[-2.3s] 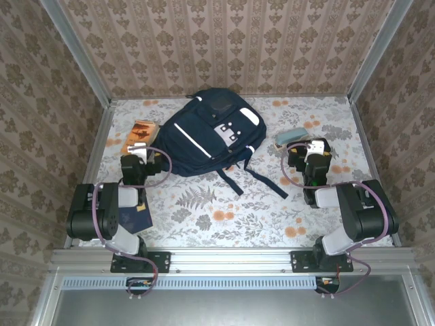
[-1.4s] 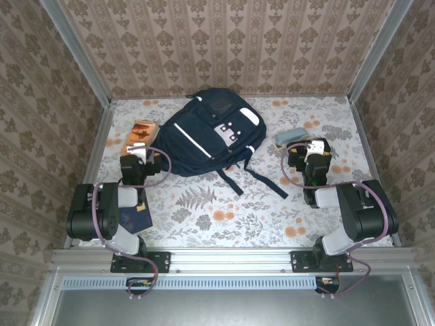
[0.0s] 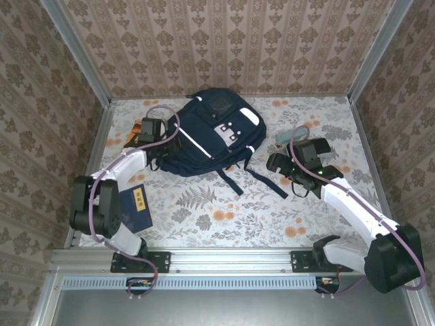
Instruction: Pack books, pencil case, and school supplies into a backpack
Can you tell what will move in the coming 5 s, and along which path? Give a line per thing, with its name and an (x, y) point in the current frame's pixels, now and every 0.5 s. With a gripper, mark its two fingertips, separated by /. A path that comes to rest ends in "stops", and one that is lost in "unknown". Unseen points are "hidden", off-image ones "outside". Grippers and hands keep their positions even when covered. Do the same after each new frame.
navy backpack: (209, 133) (213, 144) (217, 155) (219, 159) (219, 159) (219, 158) (218, 155) (216, 152) (213, 149) stops
left gripper: (179, 140)/(181, 147) (199, 154)/(200, 164) (219, 168)/(218, 180) (240, 175)/(236, 187) (252, 180)/(245, 191) (254, 184)/(246, 194) (247, 179)/(240, 188) (234, 166)/(228, 174) (225, 160)/(220, 166) (222, 158)/(218, 165) (221, 157)/(217, 164)
right gripper: (271, 156)/(267, 168) (266, 156)/(262, 169) (261, 157)/(257, 169) (272, 156)/(267, 169) (285, 159)/(279, 171) (289, 163)/(283, 174) (285, 163)/(279, 174) (270, 163)/(268, 175) (252, 161)/(254, 173) (248, 156)/(249, 166) (247, 154)/(249, 162)

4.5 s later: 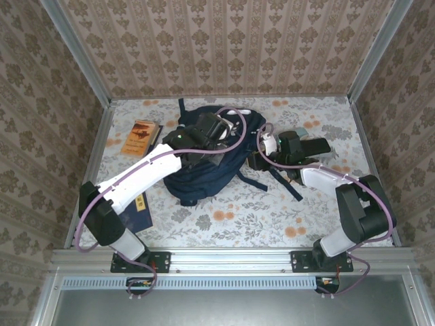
left gripper: (222, 158)/(218, 165) (221, 157)/(217, 164) (221, 158)/(217, 164) (222, 158)/(219, 165) (226, 157)/(222, 164) (226, 157)/(222, 164) (226, 156)/(222, 163) (228, 151)/(224, 160) (230, 158)/(225, 168) (234, 168)/(228, 175) (235, 168)/(229, 175)
right gripper: (248, 156)/(249, 166) (247, 154)/(249, 162) (239, 168)/(242, 176) (233, 180)/(236, 189) (233, 182)/(236, 191) (231, 182)/(234, 192) (228, 187)/(231, 195) (234, 181)/(237, 190) (255, 173)/(256, 181) stops

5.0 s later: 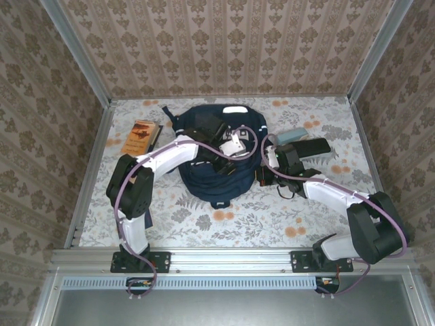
navy backpack: (220, 151) (221, 149) (220, 147) (215, 147) (212, 149) (208, 149) (202, 148) (197, 148) (193, 147) (190, 147) (189, 147)
left gripper: (235, 168)/(229, 175) (232, 163)/(227, 169) (229, 158)/(225, 164) (226, 153)/(223, 160) (226, 153)/(223, 161) (223, 158)/(221, 167) (218, 167)/(218, 178) (213, 176)/(214, 189) (207, 180)/(209, 192) (201, 179)/(204, 189) (200, 178)/(202, 188)
right gripper: (256, 170)/(256, 180) (246, 176)/(247, 185) (241, 177)/(242, 185) (244, 171)/(241, 179) (244, 157)/(250, 172) (237, 151)/(246, 167) (226, 153)/(231, 165) (215, 155)/(215, 163) (205, 157)/(204, 163) (199, 158)/(197, 165) (197, 159)/(196, 165)

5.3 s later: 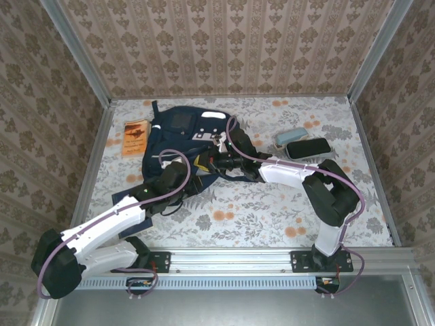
navy backpack: (188, 147) (188, 147) (192, 149) (199, 151) (200, 151) (200, 151) (200, 151) (203, 151) (206, 151) (212, 151) (216, 151)
left gripper: (199, 178)/(202, 188) (196, 179)/(199, 190) (191, 180)/(193, 191) (185, 179)/(186, 191) (207, 186)/(207, 199) (209, 187)/(210, 197) (203, 187)/(203, 197) (192, 186)/(193, 194) (186, 185)/(186, 190) (201, 185)/(200, 191) (212, 187)/(210, 194)
right gripper: (196, 158)/(195, 164) (196, 159)/(195, 165) (206, 160)/(205, 166) (222, 162)/(221, 169) (226, 162)/(224, 169) (226, 162)/(224, 169) (228, 165)/(227, 171) (236, 164)/(235, 171) (244, 163)/(242, 169) (241, 159)/(241, 168) (224, 164)/(236, 179)

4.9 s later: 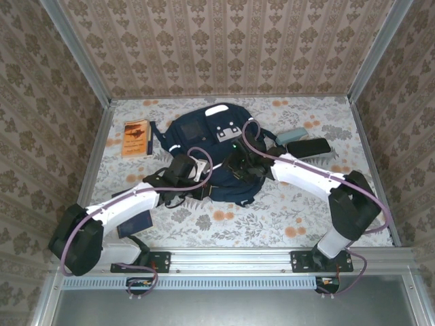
blue book with yellow label: (132, 211) (132, 211) (132, 211) (132, 211) (132, 211) (132, 211) (132, 211) (143, 206) (153, 201) (156, 200) (165, 199)
left gripper: (211, 187)/(210, 194) (211, 186)/(209, 192) (203, 179)/(202, 185) (190, 164)/(190, 170) (186, 152)/(186, 158) (175, 144)/(177, 158) (152, 174)/(160, 186) (156, 168)/(163, 180) (160, 163)/(167, 173) (152, 175)/(158, 184) (156, 182)/(161, 191)
right gripper: (224, 163)/(237, 178) (223, 166)/(233, 179) (224, 163)/(229, 170) (224, 158)/(224, 164) (221, 156)/(220, 162) (211, 148)/(207, 158) (223, 152)/(220, 166) (210, 160)/(207, 173) (197, 168)/(195, 181) (181, 185)/(182, 197) (179, 191)/(180, 203)

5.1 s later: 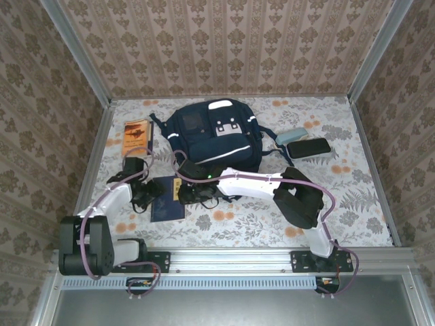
blue book with yellow label: (168, 198) (169, 200) (170, 201) (170, 200) (168, 194) (165, 189) (163, 174) (178, 149) (191, 134) (194, 134) (200, 139)
left gripper: (158, 183)/(163, 192) (162, 184)/(167, 193) (164, 186)/(169, 196) (162, 190)/(167, 200) (162, 187)/(166, 196) (161, 185)/(165, 193) (160, 172)/(163, 179) (174, 150)/(176, 157) (189, 138)/(188, 145) (192, 138)/(190, 145) (195, 138)/(187, 160)
right gripper: (179, 192)/(180, 203) (181, 193)/(182, 204) (182, 193)/(183, 204) (183, 192)/(184, 204) (185, 190)/(186, 202) (187, 189)/(187, 201) (190, 177)/(190, 191) (205, 155)/(208, 172) (209, 146)/(220, 166) (207, 144)/(216, 161) (210, 147)/(215, 158)

